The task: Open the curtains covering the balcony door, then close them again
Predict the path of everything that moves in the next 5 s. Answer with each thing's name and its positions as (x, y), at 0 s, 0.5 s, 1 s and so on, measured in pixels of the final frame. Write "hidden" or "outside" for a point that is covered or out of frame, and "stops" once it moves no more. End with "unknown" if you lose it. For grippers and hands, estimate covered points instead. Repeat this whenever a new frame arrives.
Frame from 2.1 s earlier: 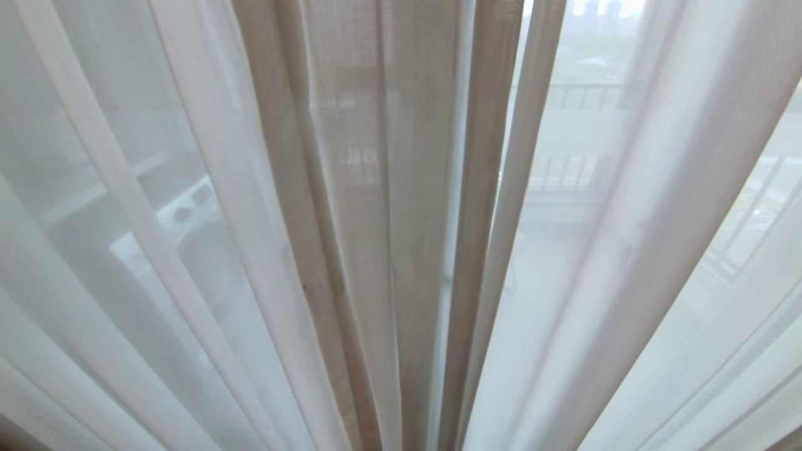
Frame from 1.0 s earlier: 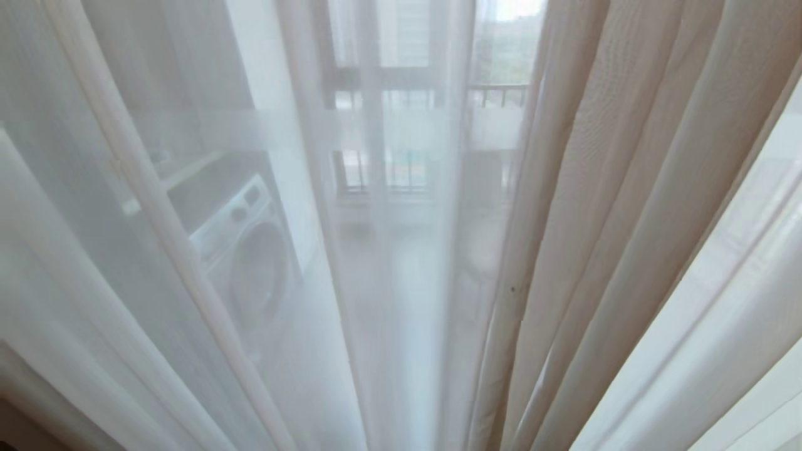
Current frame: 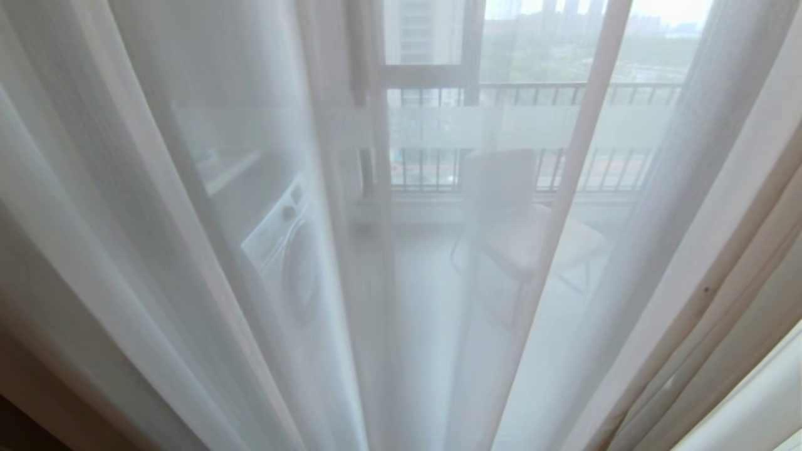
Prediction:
heavy beige curtain: (53, 391) (64, 367) (70, 357) (73, 351) stops

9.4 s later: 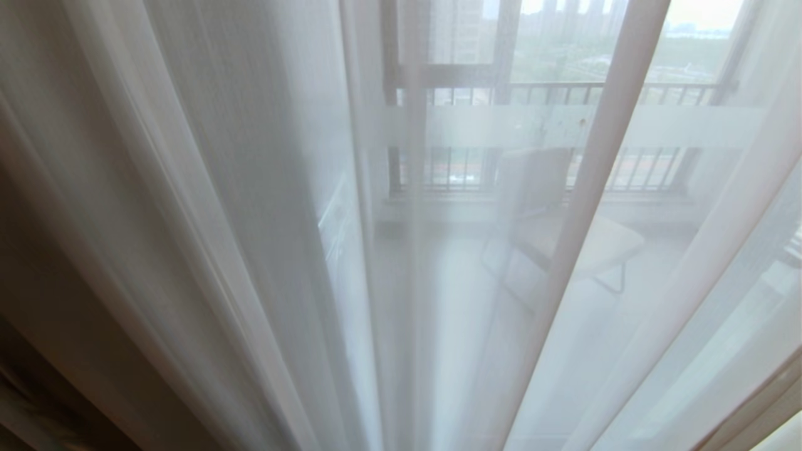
heavy beige curtain: (73, 351) (71, 354) (69, 356) (68, 353) (76, 322) (93, 286) (104, 271) (112, 264) (121, 257) (115, 266) (93, 294)

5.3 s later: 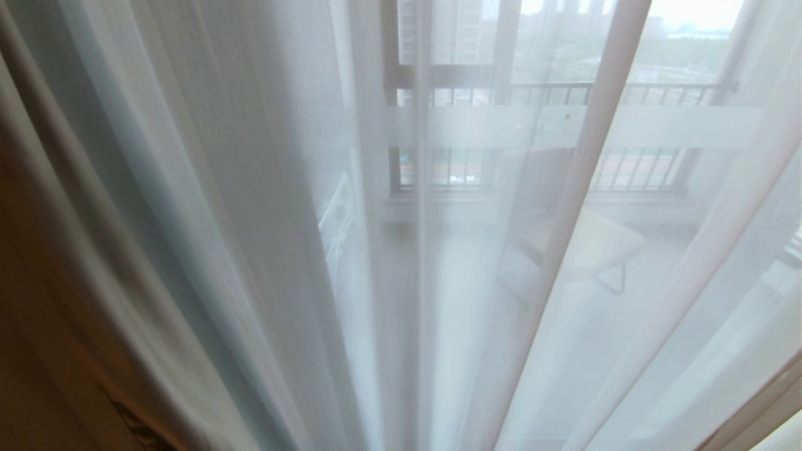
heavy beige curtain: (78, 313) (85, 301) (104, 277) (149, 243) (214, 229) (274, 216) (328, 204) (372, 212) (393, 222) (399, 225) (401, 225)

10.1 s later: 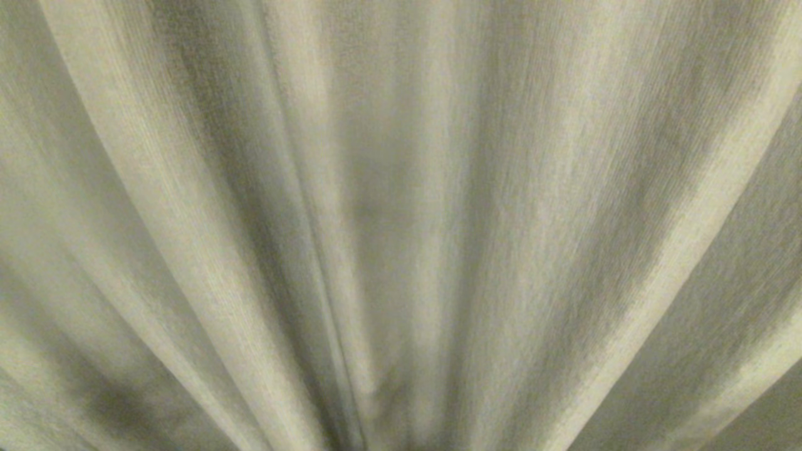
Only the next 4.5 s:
heavy beige curtain: (401, 225) (398, 224) (396, 223) (392, 221) (366, 213) (309, 213) (251, 220) (236, 222) stops
heavy beige curtain: hidden hidden hidden (758, 403) (734, 349) (698, 264) (649, 238) (635, 231) stops

